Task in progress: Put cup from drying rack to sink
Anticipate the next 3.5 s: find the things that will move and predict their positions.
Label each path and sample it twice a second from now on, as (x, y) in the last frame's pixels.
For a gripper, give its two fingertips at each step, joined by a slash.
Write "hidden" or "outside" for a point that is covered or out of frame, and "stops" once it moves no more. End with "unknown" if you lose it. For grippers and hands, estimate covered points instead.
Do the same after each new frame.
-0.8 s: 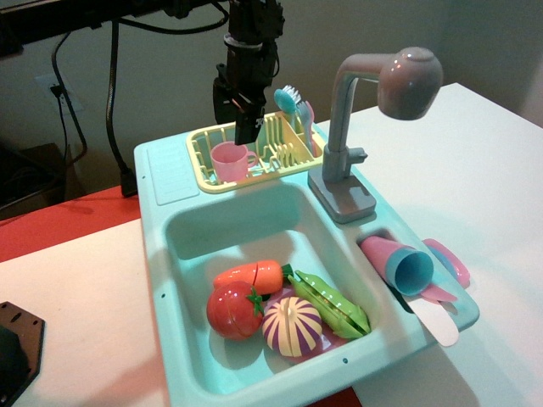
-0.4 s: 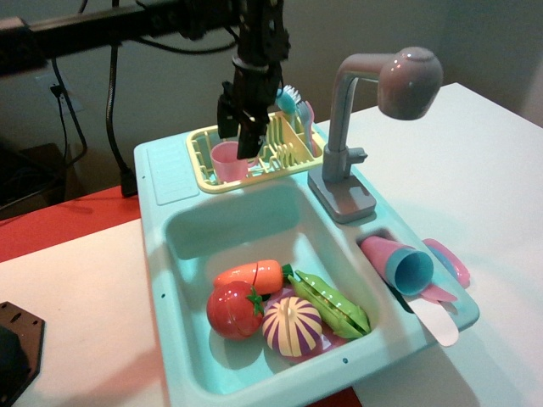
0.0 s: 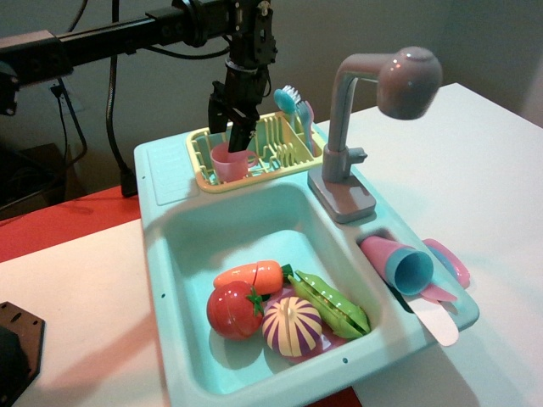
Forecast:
pink cup with handle: (231, 161) (237, 166) (240, 171) (240, 174) (243, 168) (252, 152) (255, 165) (265, 214)
black robot gripper: (235, 152)/(217, 132) (238, 168)/(220, 150) (238, 176)/(223, 160) (235, 176)/(225, 165) (235, 162)/(229, 155) (242, 138)/(236, 132) (244, 148)/(238, 142) (255, 197)/(249, 189)

